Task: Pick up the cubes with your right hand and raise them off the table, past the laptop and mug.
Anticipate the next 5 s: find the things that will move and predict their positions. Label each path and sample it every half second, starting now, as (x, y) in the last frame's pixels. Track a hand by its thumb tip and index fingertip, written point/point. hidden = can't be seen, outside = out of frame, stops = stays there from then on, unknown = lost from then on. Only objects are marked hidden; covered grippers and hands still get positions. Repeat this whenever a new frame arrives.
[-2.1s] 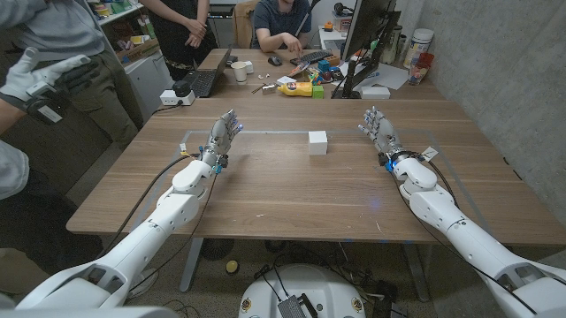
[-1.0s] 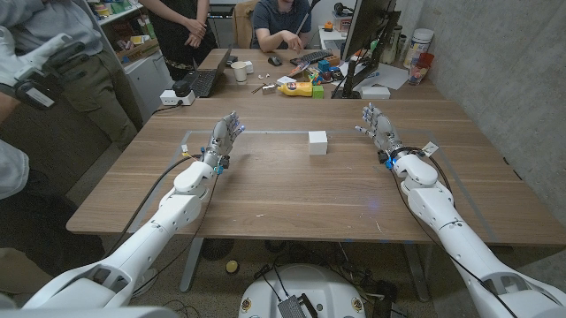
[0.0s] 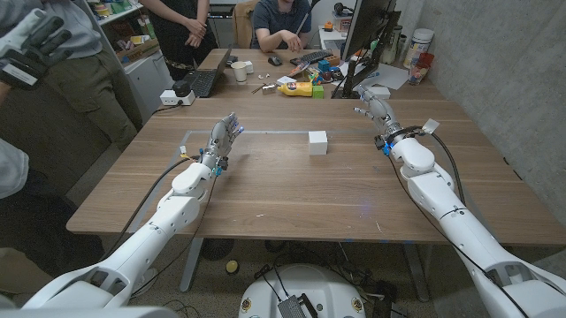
right robot hand: (355, 110)/(361, 86) (354, 103)/(356, 81) (351, 94)/(351, 76) (337, 80)/(344, 71) (325, 83)/(334, 69) (317, 89)/(325, 70) (310, 96)/(318, 72) (307, 102)/(313, 78) (303, 110)/(309, 86) (300, 119)/(304, 94) (296, 127)/(300, 102)

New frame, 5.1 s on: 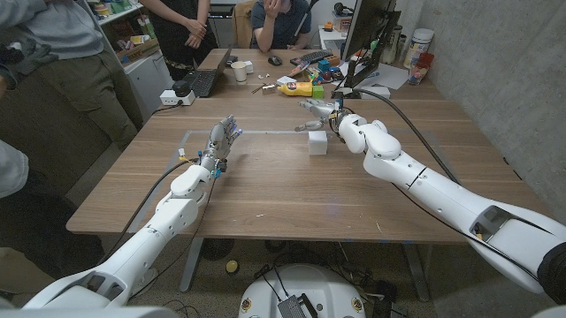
white cube: (317, 142) (317, 142) (317, 142) (317, 142) (317, 143) (316, 144) (315, 144) (315, 144) (316, 139) (316, 128) (317, 120)
right robot hand: (295, 129)/(299, 103) (295, 136)/(296, 111) (296, 142)/(297, 116) (302, 148)/(298, 125) (307, 149)/(300, 132) (310, 148)/(302, 136) (311, 147)/(303, 137) (312, 147)/(304, 137) (312, 142)/(304, 132) (313, 132)/(304, 121) (313, 124)/(305, 112)

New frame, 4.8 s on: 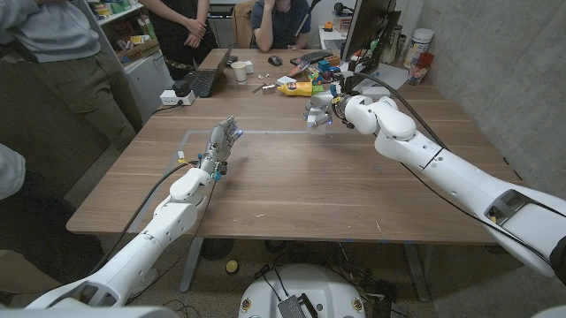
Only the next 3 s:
white cube: (317, 123) (317, 115) (320, 105) (321, 93) (323, 81) (325, 71) (325, 68)
right robot hand: (313, 127)/(304, 116) (314, 120)/(306, 107) (316, 110)/(307, 97) (317, 100)/(309, 86) (319, 90)/(310, 76) (321, 82)/(310, 67) (321, 79)/(310, 64)

